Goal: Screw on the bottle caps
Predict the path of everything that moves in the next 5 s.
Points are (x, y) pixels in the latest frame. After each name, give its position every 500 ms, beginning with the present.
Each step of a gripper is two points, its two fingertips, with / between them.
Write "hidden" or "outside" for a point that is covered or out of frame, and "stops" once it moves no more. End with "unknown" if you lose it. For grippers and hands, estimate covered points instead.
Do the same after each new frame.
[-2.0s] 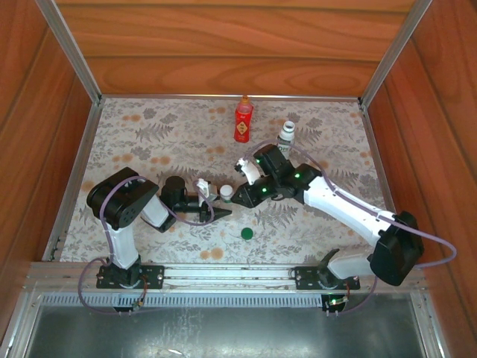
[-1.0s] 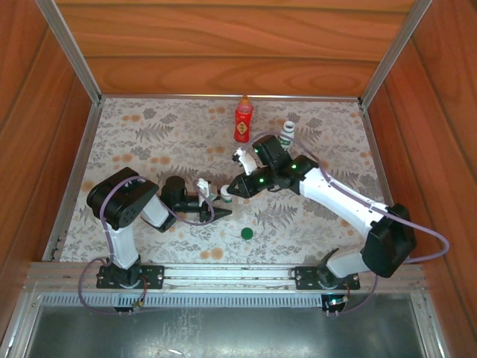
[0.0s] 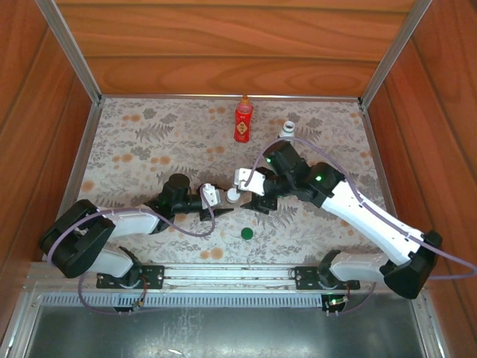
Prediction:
clear plastic bottle: (223, 202) (221, 202) (219, 202) (215, 199) stops
robot's left gripper: (231, 193)/(233, 209) (228, 197)/(230, 213) (228, 197)/(230, 212) (224, 191)/(227, 207) (221, 187)/(225, 202) (221, 187)/(225, 203) (221, 188)/(225, 204) (221, 185)/(226, 207) (221, 189)/(225, 205) stops
robot's right gripper: (242, 207)/(244, 184) (235, 208)/(231, 189) (232, 207)/(230, 193) (229, 198)/(230, 187) (227, 190)/(237, 184) (227, 196)/(240, 178) (226, 196)/(231, 185) (225, 198)/(229, 188) (224, 198)/(229, 187) (228, 199)/(233, 180) (230, 200)/(227, 183)

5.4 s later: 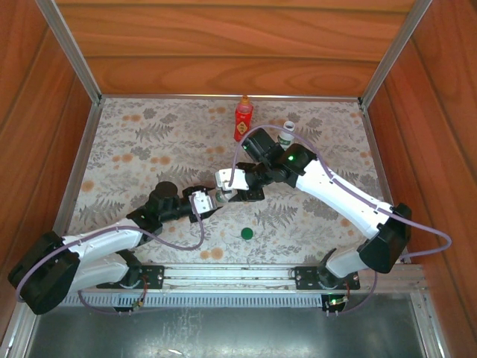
clear plastic bottle: (211, 200) (210, 199) (209, 198) (209, 197) (212, 196) (214, 189) (216, 182) (219, 178) (218, 167) (214, 151) (212, 146)
white bottle cap: (230, 193) (228, 192) (226, 191) (226, 190) (228, 188) (228, 180) (228, 171) (228, 163) (222, 151) (213, 137) (210, 131)
robot's left gripper: (218, 190)/(222, 205) (216, 190)/(220, 205) (212, 187)/(217, 201) (214, 187)/(218, 202) (217, 188)/(221, 203) (216, 180)/(222, 194) (221, 176)/(227, 190) (219, 173)/(228, 192) (189, 170)/(209, 190) (184, 171)/(206, 187) (183, 170)/(205, 186)
robot's right gripper: (230, 201)/(227, 187) (228, 199)/(227, 188) (221, 188)/(228, 182) (231, 195)/(234, 176) (228, 197)/(229, 180) (226, 191)/(231, 175) (220, 180)/(227, 168) (218, 175)/(223, 167) (213, 143)/(220, 137) (204, 133)/(211, 128) (203, 139)/(216, 128)

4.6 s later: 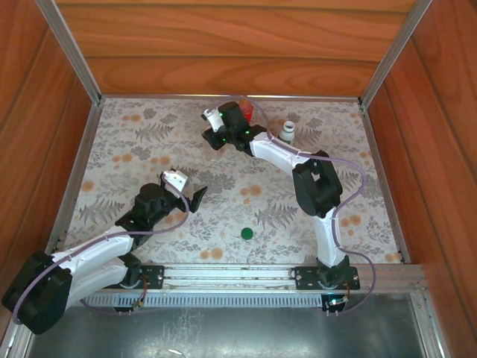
white bottle with green label: (284, 144) (284, 144) (284, 144) (283, 145) (283, 145) (280, 146) (264, 159) (253, 169) (248, 174) stops
robot's left gripper: (184, 171)/(206, 187) (184, 170)/(206, 185) (201, 161)/(222, 177) (218, 160)/(238, 177) (218, 159)/(238, 176) (219, 159)/(239, 176) (226, 154)/(245, 171) (242, 156)/(256, 173) (250, 160)/(259, 174) stops
robot's right gripper: (204, 136)/(212, 129) (206, 138)/(221, 127) (259, 121)/(281, 114) (281, 129)/(303, 127) (281, 129)/(298, 128) (281, 128)/(291, 126) (263, 142)/(272, 138) (247, 159)/(256, 154) (245, 163)/(254, 157) stops

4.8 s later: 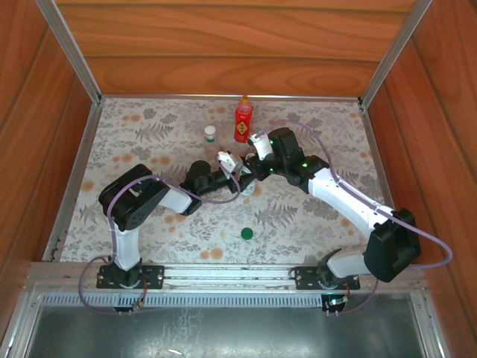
white bottle with green label: (248, 176) (247, 176) (242, 175) (237, 179) stops
green bottle cap: (247, 233) (247, 233) (247, 233) (247, 233) (247, 233) (247, 233) (247, 234) (248, 223) (249, 204) (245, 172) (240, 164)
robot's left gripper: (249, 158)/(258, 173) (248, 161)/(256, 174) (243, 159)/(250, 171) (239, 165)/(245, 177) stops
robot's right gripper: (245, 163)/(254, 157) (243, 165)/(258, 155) (252, 191)/(267, 178) (250, 231)/(263, 217) (248, 247)/(260, 232) (244, 242)/(254, 231) (242, 238)/(249, 230) (246, 237)/(253, 230) (245, 211)/(252, 204) (242, 175)/(249, 168) (234, 168)/(241, 160)

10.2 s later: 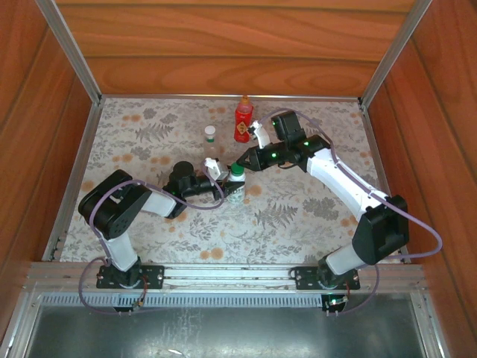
white bottle with green label: (236, 185) (236, 185) (235, 190) (234, 198) (233, 200) (232, 202) (232, 203) (232, 203) (232, 203) (232, 201) (231, 198)
green bottle cap: (237, 169) (237, 169) (236, 174) (234, 181) (234, 183) (233, 186) (233, 186) (232, 186) (232, 185) (232, 183) (231, 180)
robot's left gripper: (240, 170)/(244, 183) (240, 171)/(244, 183) (240, 175)/(244, 187) (238, 186)/(239, 199) (236, 189)/(237, 203) (236, 190)/(237, 203) (237, 189)/(237, 203) (236, 189)/(237, 202) (236, 189)/(237, 202) (236, 186)/(237, 200) (235, 181)/(238, 194)
robot's right gripper: (237, 164)/(240, 162) (238, 165)/(243, 163) (239, 168)/(248, 161) (240, 188)/(239, 170) (233, 192)/(229, 175) (234, 193)/(230, 179) (233, 194)/(230, 181) (232, 193)/(229, 182) (232, 192)/(230, 182) (230, 190)/(231, 180) (228, 182)/(235, 174)

